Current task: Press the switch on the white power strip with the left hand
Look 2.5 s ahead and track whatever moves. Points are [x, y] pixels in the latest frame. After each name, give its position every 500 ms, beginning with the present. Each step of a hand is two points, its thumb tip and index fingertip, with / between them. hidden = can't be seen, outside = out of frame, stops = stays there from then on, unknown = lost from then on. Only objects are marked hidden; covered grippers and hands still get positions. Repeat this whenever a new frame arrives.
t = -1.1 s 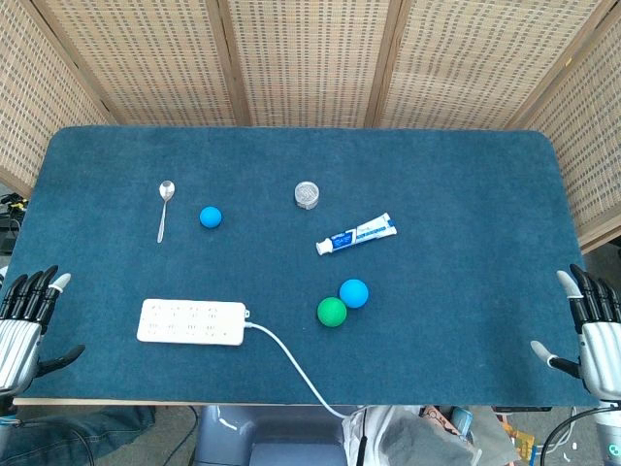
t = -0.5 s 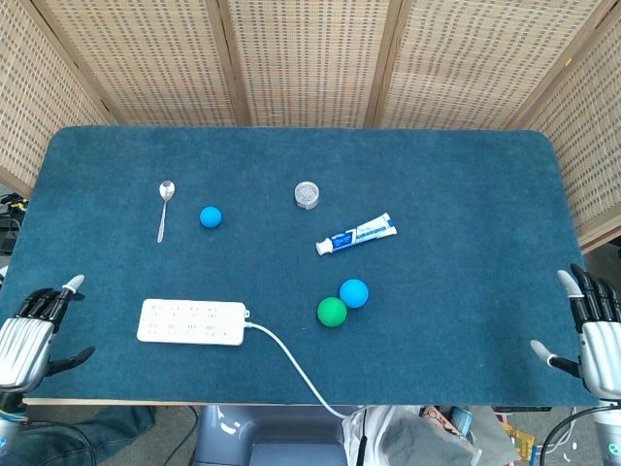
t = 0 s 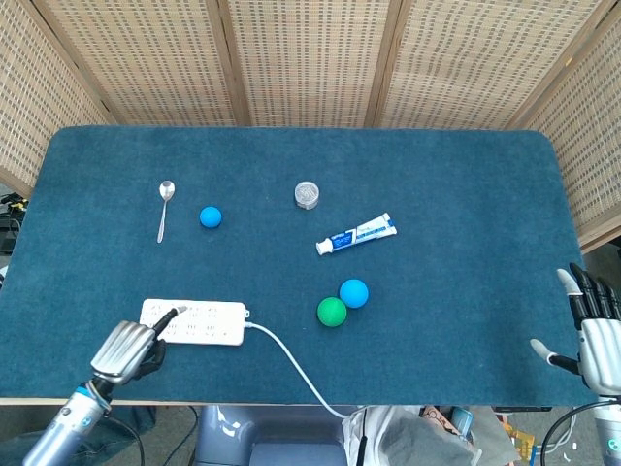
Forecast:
left robot hand: [162, 343]/[185, 309] [193, 342]/[215, 322] [203, 338]/[223, 320] [205, 338]/[224, 320] [196, 325]/[217, 306] [150, 328]/[136, 267]

